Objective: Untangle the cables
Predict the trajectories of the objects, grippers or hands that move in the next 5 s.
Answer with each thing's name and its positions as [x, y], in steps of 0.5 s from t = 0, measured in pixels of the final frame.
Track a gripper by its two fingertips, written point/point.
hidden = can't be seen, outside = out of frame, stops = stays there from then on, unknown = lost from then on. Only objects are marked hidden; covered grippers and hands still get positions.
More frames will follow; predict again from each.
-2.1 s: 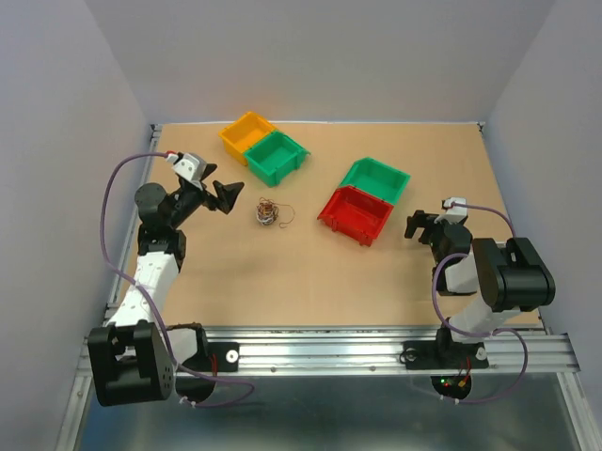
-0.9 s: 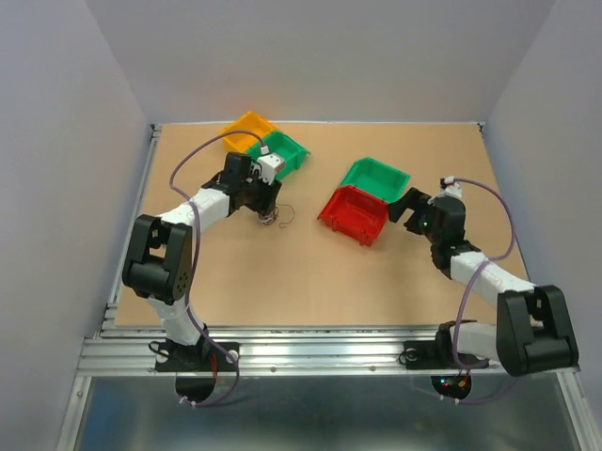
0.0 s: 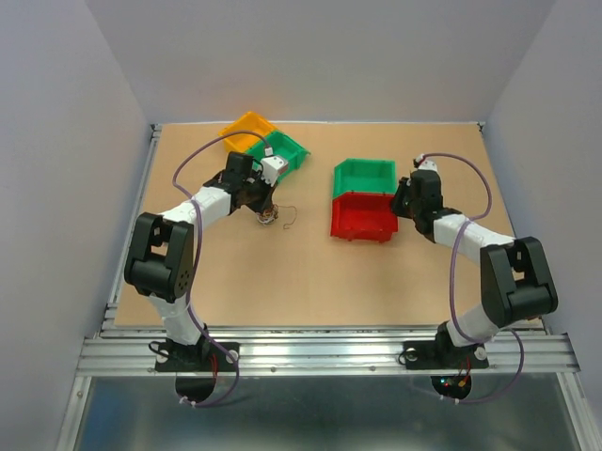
tangled cable bundle: [268, 213] [271, 214] [286, 224] [302, 245] stops
dark brown cable: [277, 214] [281, 216] [295, 227] [309, 250] stops
yellow cable: [268, 213] [271, 214] [286, 224] [302, 245] stops
yellow bin: [248, 136] [248, 136] [248, 136] [248, 136] [248, 136] [248, 136] [256, 136] [254, 140] [238, 146] stops
green bin: [277, 157] [277, 157] [277, 157] [277, 157] [277, 157] [277, 157] [275, 161] [255, 172] [230, 178] stops
green bin: [364, 179] [371, 160] stops
red bin: [364, 216] [369, 195] stops
robot's left gripper: [272, 205]/[272, 205] [274, 203]/[274, 203] [298, 216]/[298, 216] [300, 216]/[310, 238] [233, 160]/[258, 163] [227, 151]/[253, 142] [246, 167]/[252, 165] [223, 165]/[226, 166] [203, 165]/[206, 166] [189, 169]/[209, 175] [148, 132]/[185, 135]
robot's right gripper: [392, 202]/[395, 203] [391, 182]/[411, 184] [371, 182]/[392, 182] [330, 244]/[344, 237] [313, 246]/[327, 238] [314, 236]/[328, 227] [319, 237]/[334, 229] [319, 237]/[335, 229] [318, 243]/[333, 235] [320, 242]/[335, 233] [318, 241]/[338, 229]

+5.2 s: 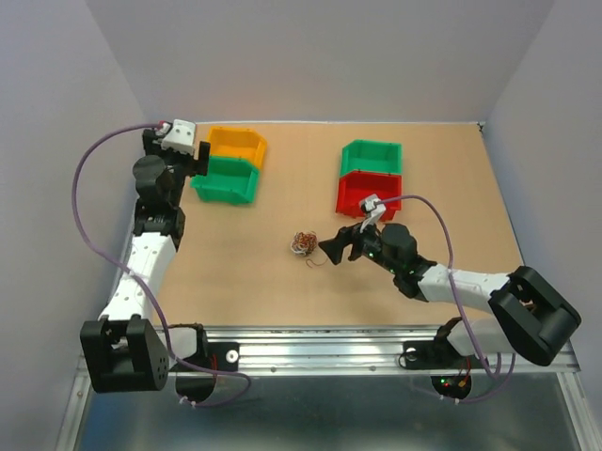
tangled cable bundle: [304, 244] [304, 244] [304, 242] [307, 241] [311, 234] [306, 216] [314, 231] [317, 240] [317, 240] [317, 238] [306, 231]
dark brown cable: [309, 249] [309, 249] [308, 246] [310, 241] [313, 229] [309, 212] [316, 206] [323, 211] [326, 215] [324, 209] [319, 181]
yellow cable: [304, 244] [304, 244] [304, 242] [307, 241] [311, 234] [306, 216] [314, 231] [317, 240] [317, 240] [317, 238] [306, 231]
robot's left gripper: [169, 136]/[203, 144] [263, 197]/[284, 220] [274, 213]/[289, 237] [291, 214]/[304, 239] [292, 212]/[306, 237] [296, 193]/[310, 217] [309, 198]/[309, 198] [301, 204]/[308, 217] [308, 213]/[316, 236] [323, 224]/[323, 224] [319, 174]/[319, 174]
robot's right gripper: [318, 243]/[339, 231] [313, 257]/[328, 247] [312, 245]/[312, 245] [311, 239]/[311, 239] [313, 217]/[313, 217] [306, 200]/[306, 200] [330, 179]/[330, 179] [338, 195]/[338, 195] [341, 192]/[341, 192] [344, 188]/[344, 188] [323, 199]/[336, 191]

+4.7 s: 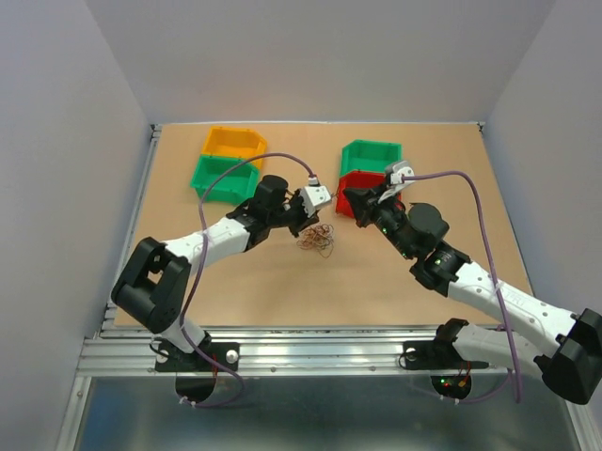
tangled cable bundle: [317, 238] [301, 228] [297, 226] [297, 226] [297, 226] [297, 226] [297, 226] [297, 226] [296, 227] [298, 232] [303, 233]
dark brown cable: [322, 205] [318, 169] [303, 138] [254, 136] [233, 150] [225, 167] [221, 179] stops
yellow cable: [317, 238] [301, 228] [297, 226] [297, 226] [297, 226] [297, 226] [297, 226] [297, 226] [296, 227] [298, 234] [303, 237]
robot's left gripper: [319, 219]/[319, 219] [316, 155]/[316, 155] [295, 120]/[295, 120] [241, 121]/[241, 121] [218, 154]/[218, 154] [218, 166]/[218, 166] [211, 169]/[215, 171] [208, 162]/[221, 170] [263, 193]/[278, 209] [273, 201]/[286, 217] [276, 200]/[288, 224]
robot's right gripper: [345, 188]/[345, 188] [311, 211]/[329, 197] [297, 225]/[313, 205] [308, 202]/[327, 187] [317, 194]/[337, 182] [316, 194]/[337, 183] [316, 194]/[336, 183] [306, 212]/[324, 199] [298, 228]/[312, 215] [304, 227]/[304, 227] [309, 224]/[309, 224]

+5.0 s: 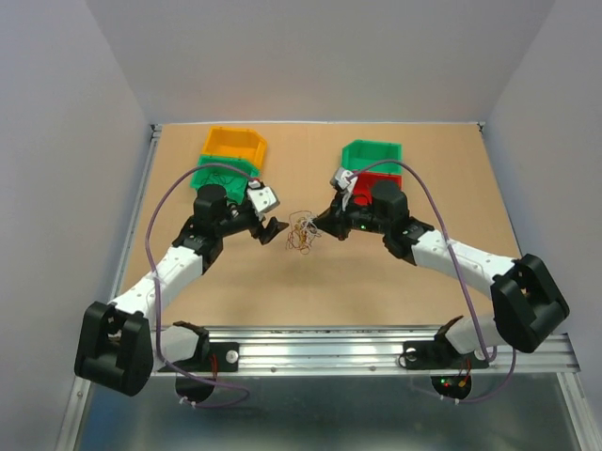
tangled cable bundle: [303, 233] [305, 237] [312, 241] [309, 231] [288, 213] [276, 213] [283, 223] [284, 223] [284, 212] [275, 218] [266, 225]
yellow cable: [303, 237] [305, 241] [312, 243] [309, 233] [288, 213] [276, 213] [283, 223] [284, 223] [285, 213] [278, 223] [272, 233]
robot's left gripper: [276, 200]/[289, 224] [293, 209]/[301, 239] [310, 229]/[310, 229] [303, 214]/[303, 214] [282, 198]/[284, 202] [269, 204]/[269, 204] [277, 212]/[277, 212] [282, 218]/[282, 218] [260, 190]/[260, 190] [196, 168]/[196, 168] [243, 194]/[243, 194]
robot's right gripper: [310, 224]/[310, 224] [310, 225]/[310, 225] [310, 224]/[310, 224] [356, 214]/[356, 214] [362, 218]/[362, 218] [318, 236]/[332, 218] [299, 232]/[309, 212] [289, 212]/[290, 211] [315, 187]/[315, 187] [396, 182]/[404, 185] [327, 214]/[353, 198]

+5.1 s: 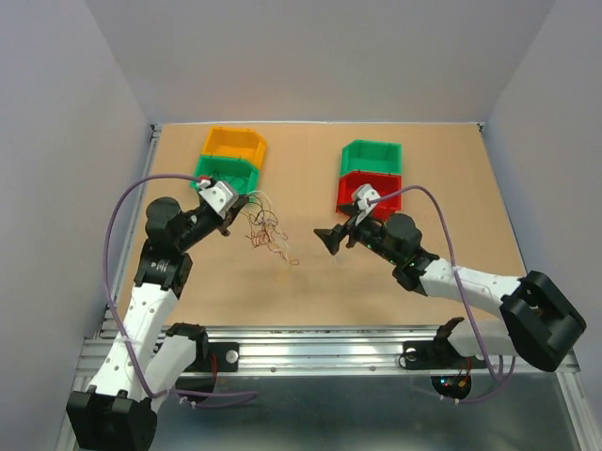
tangled cable bundle: [264, 226] [278, 217] [284, 207] [266, 178] [235, 160] [222, 166] [190, 160] [292, 214] [304, 237] [305, 236] [325, 240]
yellow cable: [271, 235] [279, 225] [286, 226] [276, 198] [256, 177] [233, 174] [193, 165] [292, 214] [306, 233] [307, 231] [324, 235]
robot's left gripper: [248, 197]/[248, 197] [277, 205]/[277, 205] [259, 169]/[259, 169] [222, 108]/[222, 108] [188, 89]/[188, 89] [146, 98]/[146, 98] [168, 91]/[168, 91] [289, 180]/[289, 180] [307, 202]/[307, 202] [300, 190]/[306, 202] [294, 194]/[312, 218]
robot's right gripper: [314, 228]/[335, 206] [282, 241]/[290, 216] [283, 210]/[284, 208] [284, 206]/[285, 204] [304, 219]/[304, 219] [346, 214]/[346, 214] [343, 223]/[366, 211] [304, 251]/[317, 222] [294, 231]/[303, 215] [300, 215]/[300, 215] [323, 204]/[323, 204]

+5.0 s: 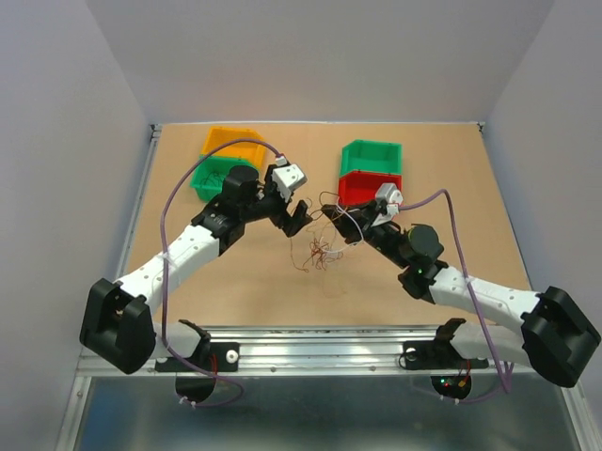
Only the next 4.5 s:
tangled cable bundle: [325, 240] [332, 232] [330, 231] [326, 221] [332, 211] [322, 221] [284, 236] [279, 241] stops
yellow cable: [324, 235] [330, 227] [328, 227] [319, 210] [304, 190] [285, 182] [272, 179] [281, 148] [282, 151] [285, 165]
robot's left gripper: [294, 194]/[312, 218] [298, 194]/[313, 222] [301, 193]/[314, 223] [319, 208]/[319, 208] [284, 180]/[284, 180] [209, 151]/[209, 151] [237, 137]/[237, 137] [266, 85]/[266, 85] [182, 38]/[182, 38] [281, 113]/[281, 113]
robot's right gripper: [323, 204]/[323, 204] [334, 198]/[334, 198] [331, 201]/[331, 201] [322, 209]/[328, 204] [365, 187]/[376, 186] [423, 193]/[447, 206] [338, 222]/[365, 204] [261, 224]/[273, 199] [261, 216]/[261, 216] [277, 216]/[277, 216]

